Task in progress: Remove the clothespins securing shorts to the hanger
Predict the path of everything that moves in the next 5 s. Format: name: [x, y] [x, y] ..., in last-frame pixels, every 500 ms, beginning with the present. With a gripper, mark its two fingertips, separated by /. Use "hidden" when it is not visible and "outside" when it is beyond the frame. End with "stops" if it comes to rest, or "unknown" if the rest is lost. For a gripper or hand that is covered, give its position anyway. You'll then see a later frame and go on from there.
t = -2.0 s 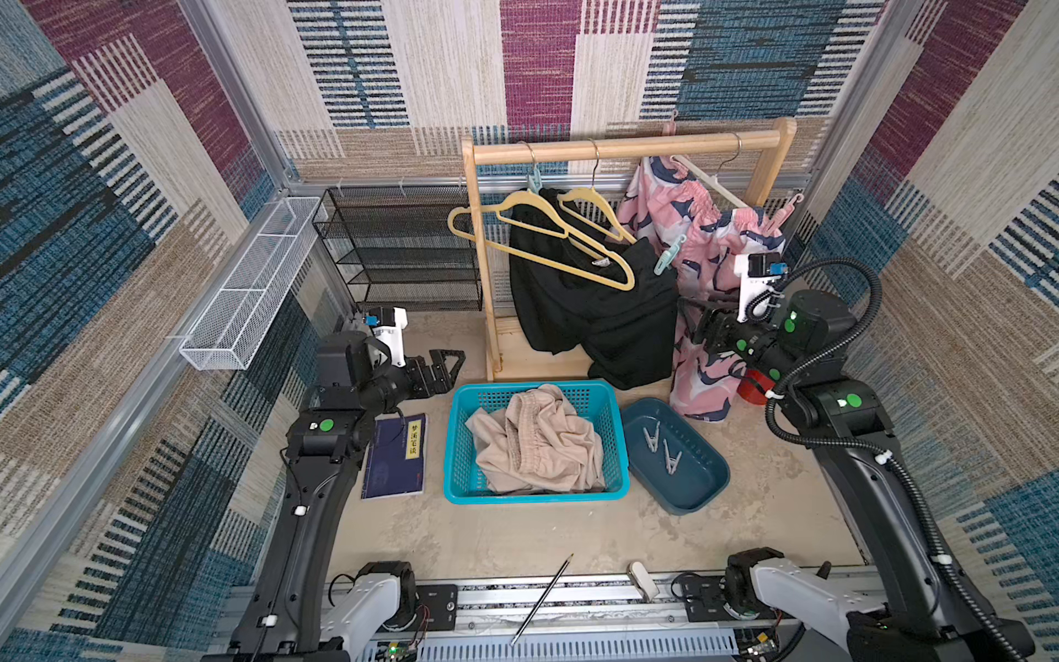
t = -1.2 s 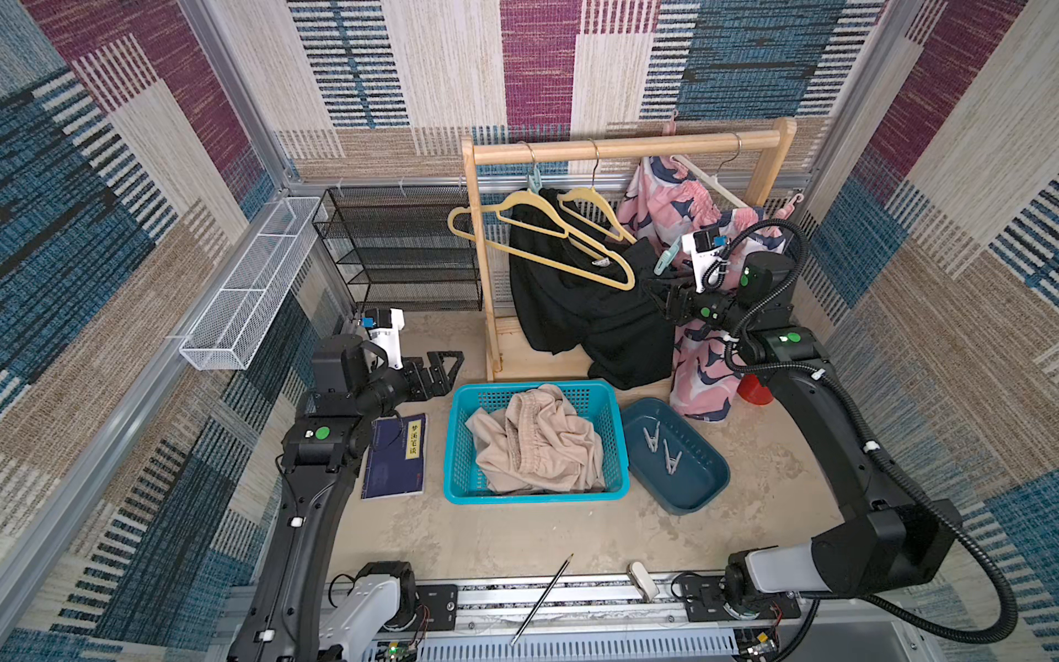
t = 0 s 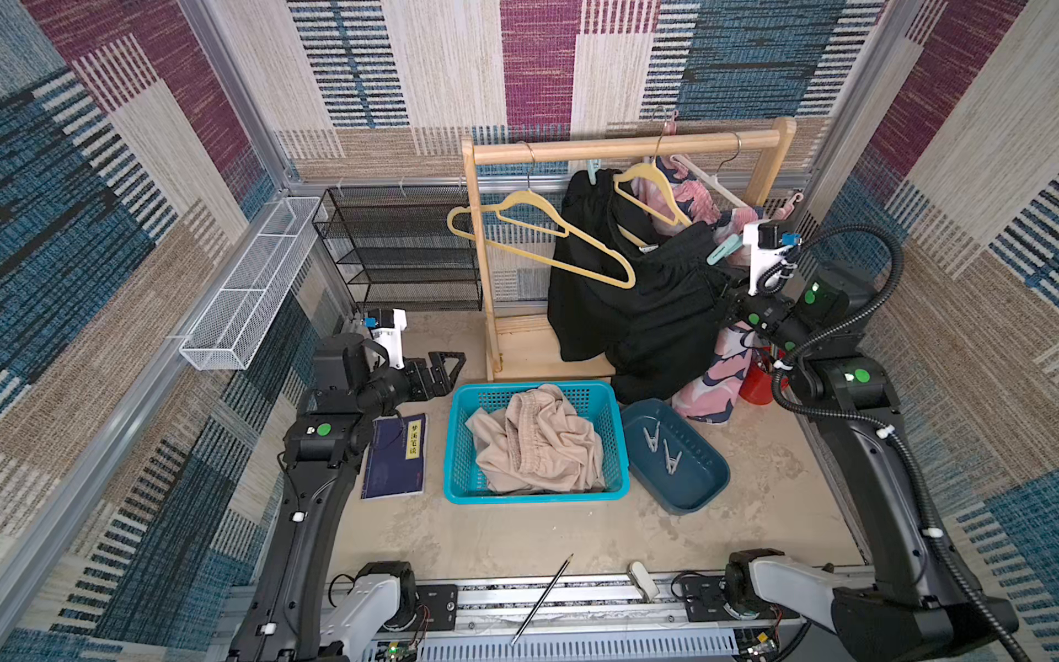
black shorts: [644, 298] [662, 344] [644, 381] [621, 384] [587, 374] [573, 347] [567, 332] [554, 340] [550, 340] [551, 329] [552, 312]
yellow plastic hanger: [649, 223] [664, 291] [637, 355] [599, 366] [568, 343] [557, 308] [557, 282] [547, 283] [544, 280] [549, 264] [560, 239]
mint green clothespin: [725, 250] [728, 311] [703, 365] [663, 380] [650, 355] [657, 311] [669, 278] [664, 271] [664, 262] [672, 235] [685, 196]
mint green clothespin: [594, 170] [614, 242] [585, 315] [549, 336] [503, 312] [476, 276] [463, 249] [446, 256] [441, 257] [440, 247] [440, 232]
robot's left gripper: [426, 361]/[463, 357] [430, 361]/[466, 357] [434, 362]/[468, 357] [433, 361]/[467, 357] [435, 358]/[469, 353] [418, 325]/[447, 325] [416, 290]/[433, 299] [432, 276]/[436, 284] [442, 292]/[442, 293] [437, 291]/[438, 292] [427, 269]/[427, 270]
robot's right gripper: [700, 265]/[702, 265] [705, 329]/[706, 329] [684, 386]/[685, 385] [641, 406]/[642, 406] [630, 382]/[631, 381] [637, 335]/[638, 333] [644, 307]/[644, 305] [638, 304]/[638, 303] [637, 296]/[637, 294] [640, 297]/[646, 285] [670, 291]/[691, 282]

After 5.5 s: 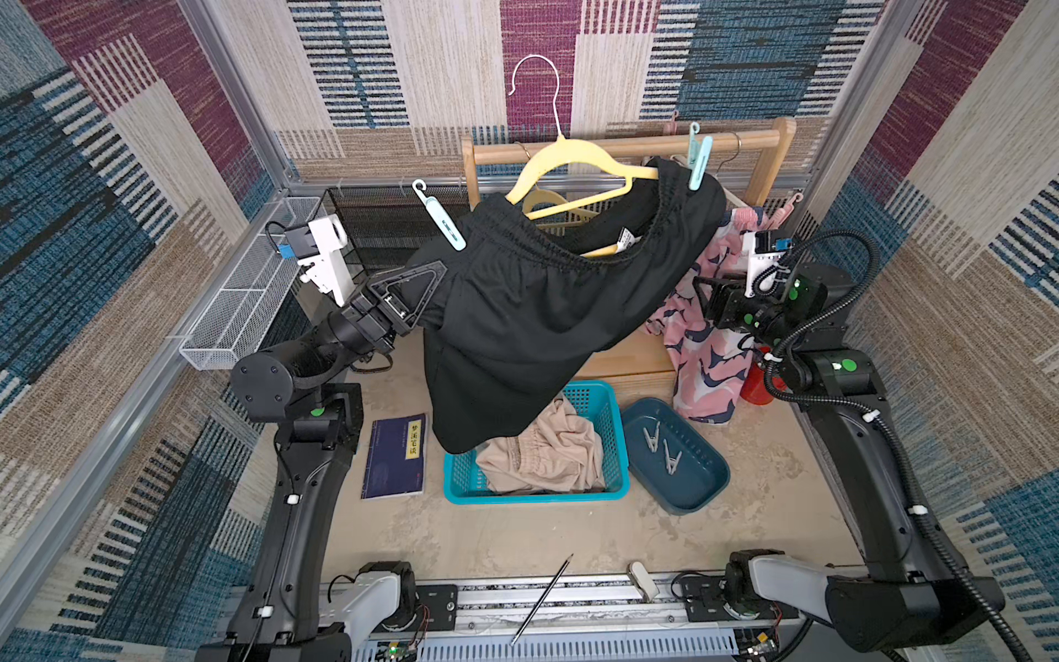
black shorts: [554, 295] [591, 356] [571, 353] [554, 361] [552, 377] [549, 393] [551, 405] [555, 413] stops
yellow plastic hanger: [571, 215] [591, 248] [579, 257] [577, 278] [571, 300] [564, 322] [566, 341] [570, 358] [573, 368] stops
yellow plastic hanger: [536, 232] [523, 242] [533, 242] [518, 243] [521, 245] stops
mint green clothespin: [698, 157] [707, 205] [682, 217] [677, 243] [664, 271] [652, 298] [656, 322] [663, 343] [666, 353] stops
mint green clothespin: [440, 217] [473, 258] [473, 265] [475, 285] [475, 302] [475, 319] [478, 333] [481, 350] [483, 359] stops
robot's left gripper: [442, 262]/[442, 263] [472, 298]/[472, 299] [473, 301]/[473, 303] [473, 321]/[473, 322] [479, 353]/[479, 354] [474, 357]/[474, 358] [473, 362]/[473, 363] [475, 382]/[475, 383] [477, 390]/[477, 391] stops
robot's right gripper: [696, 279]/[723, 277] [689, 318]/[713, 314] [625, 368]/[641, 357] [568, 398]/[581, 383] [563, 439]/[577, 426] [589, 446]/[608, 436] [632, 418]/[650, 411] [672, 354]/[690, 344] [684, 361]/[694, 351] [680, 361]/[683, 348] [667, 356]/[668, 342]

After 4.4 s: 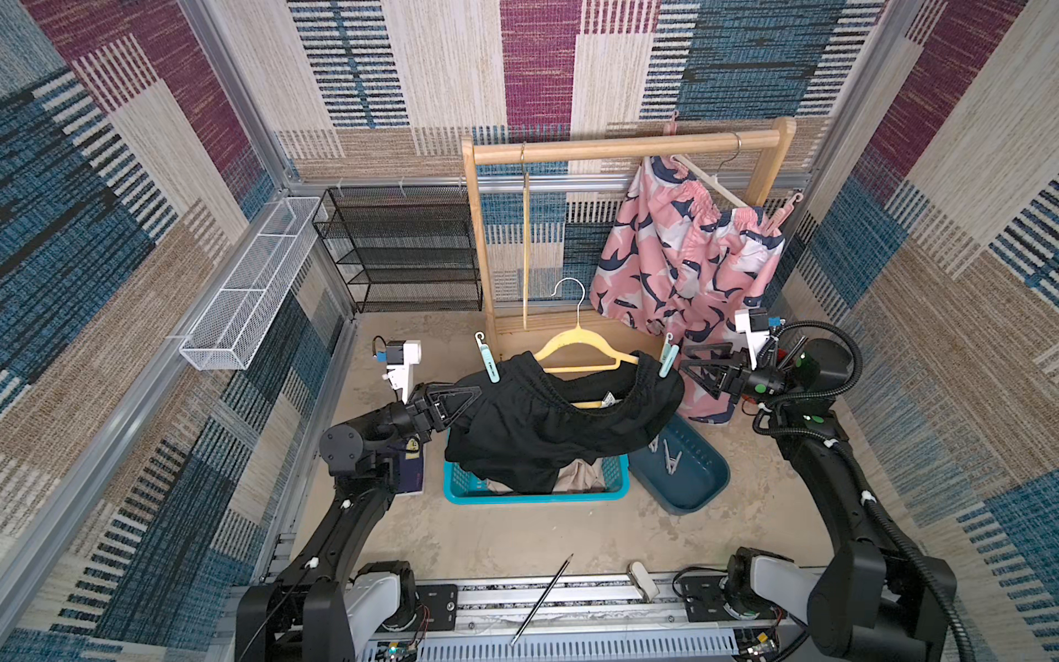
mint green clothespin: [668, 356] [669, 358] [670, 360] [672, 362] [668, 362] [673, 347] [681, 350] [693, 394] [684, 413] [675, 433] [672, 440]
robot's right gripper: [681, 363]/[685, 350] [670, 357]/[670, 341] [665, 357]/[665, 344] [663, 355]/[662, 345] [661, 350]/[661, 348] [667, 332]/[667, 330] [681, 307]/[683, 306] [680, 383]/[684, 384] [671, 428]/[676, 430] [666, 401]/[684, 409] [680, 346]/[693, 340]

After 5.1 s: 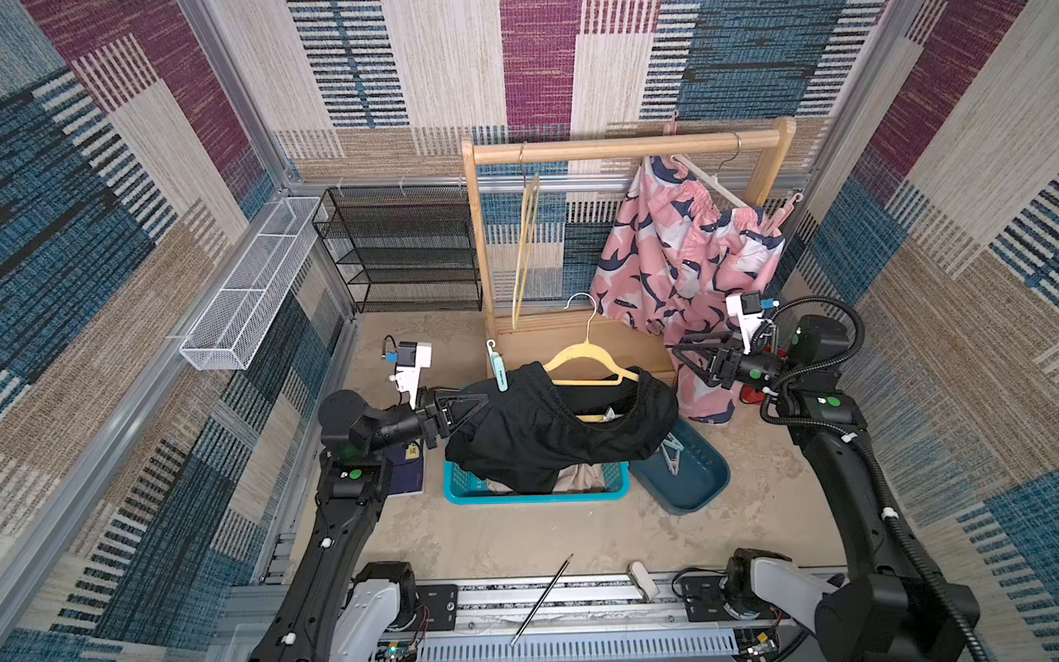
yellow plastic hanger: [582, 382] [586, 386] [584, 383] [587, 388] [586, 400] [573, 405] [563, 405] [563, 406] [564, 410] stops
mint green clothespin: [498, 367] [501, 367] [503, 366] [502, 364] [503, 373] [489, 383] [480, 386] [480, 387] [481, 391] [482, 396] [483, 401]
robot's left gripper: [487, 395]/[487, 397] [490, 397]/[491, 398] [492, 395]/[492, 397] [487, 384]/[492, 391] [476, 372]/[492, 384] [480, 373]/[496, 384] [487, 386]/[495, 392] [487, 383]/[495, 390] [484, 376]/[498, 388] [489, 387]/[495, 393] [491, 391]/[492, 392]
robot's right gripper: [673, 348]/[683, 339] [615, 357]/[615, 339] [588, 367]/[585, 357] [592, 373]/[591, 372] [595, 386]/[595, 385] [578, 403]/[577, 402] [570, 393]/[570, 391] [570, 397]/[569, 395] stops

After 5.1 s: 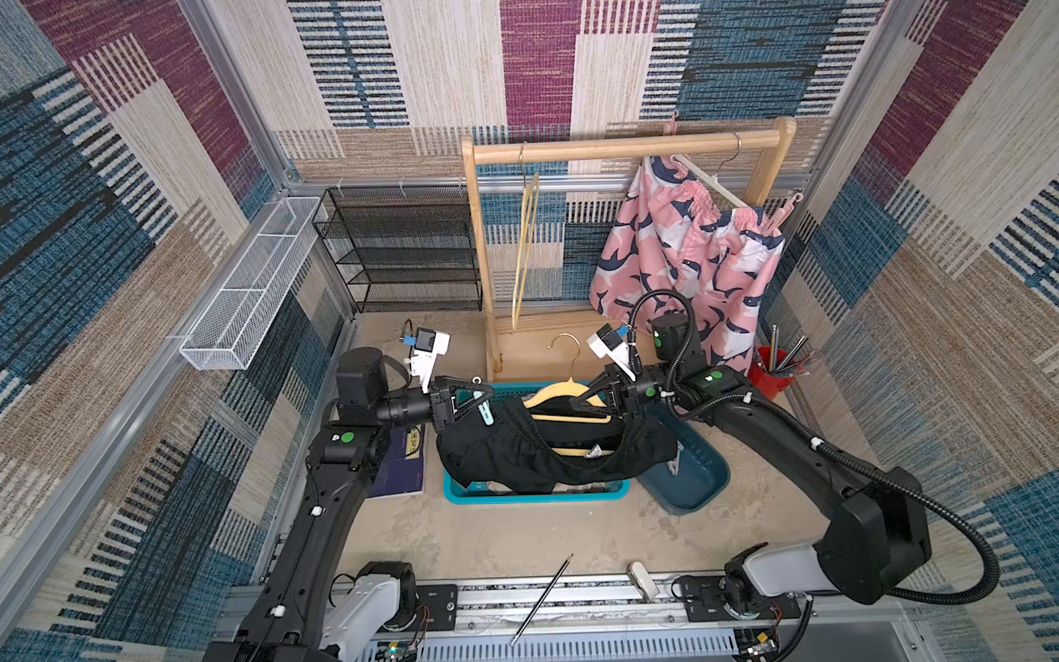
mint green clothespin: [483, 402] [483, 393] [482, 389] [480, 393] [486, 396] [495, 399] [500, 398] [519, 395] [573, 409] [626, 422] [654, 430]
robot's left gripper: [491, 390]/[492, 391] [488, 376]/[491, 377] [486, 372]/[489, 373] [483, 378]/[486, 377] [485, 384]/[488, 381] [495, 388]/[497, 385] [496, 388]/[499, 385] [484, 385]/[504, 370] [478, 386]/[497, 369] [469, 387]/[489, 371] [468, 389]/[491, 375]
robot's right gripper: [572, 404]/[572, 402] [570, 406]/[570, 405] [550, 406]/[550, 405] [558, 386]/[572, 380] [532, 391]/[549, 377] [496, 414]/[512, 398] [493, 404]/[496, 401] [517, 411]/[521, 408] [627, 390]/[632, 389] [660, 433]/[665, 434] [651, 415]/[673, 416]

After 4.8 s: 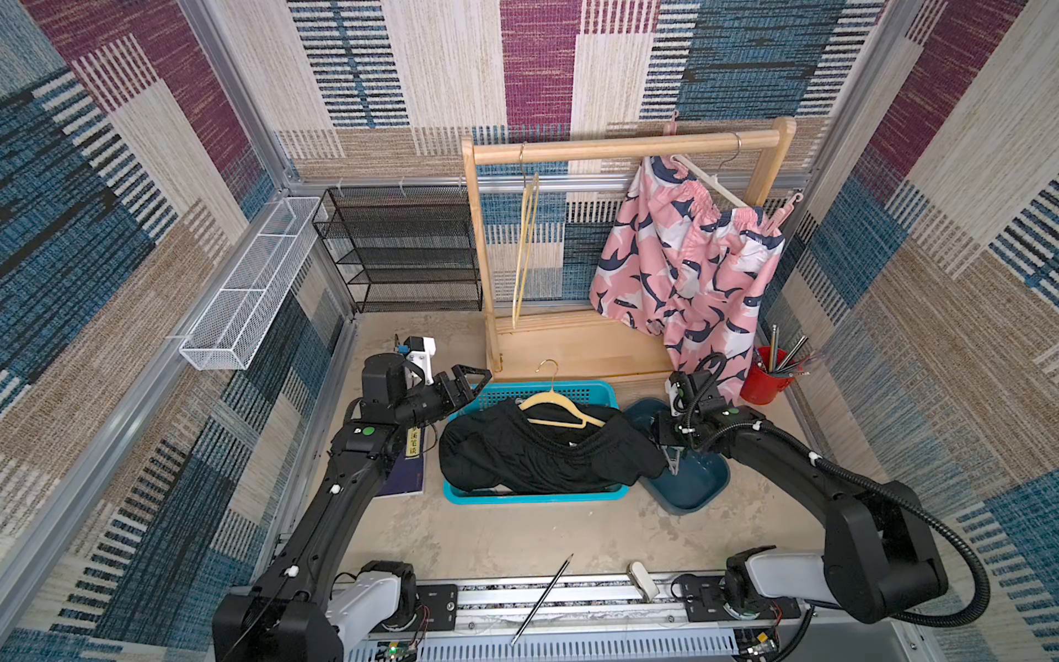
yellow plastic hanger: [551, 422] [551, 422] [551, 422] [547, 423] [543, 416] [539, 410] [536, 410] [537, 414] [550, 408] [563, 394] [566, 384]
robot's left gripper: [468, 389]/[489, 374] [469, 389]/[493, 378] [473, 399]/[499, 390] [478, 402]/[505, 394] [487, 407]/[514, 403] [488, 410]/[515, 407] [494, 407]/[508, 405] [492, 401]/[495, 400] [470, 389]/[474, 389] stops
robot's right gripper: [652, 430]/[670, 431] [631, 389]/[651, 388] [567, 399]/[580, 395] [547, 412]/[555, 408] [542, 400]/[543, 399] [542, 398]/[543, 397] [536, 403]/[537, 402] [541, 407]/[542, 407] [554, 413]/[555, 412] [582, 392]/[582, 391] [597, 373]/[598, 372]

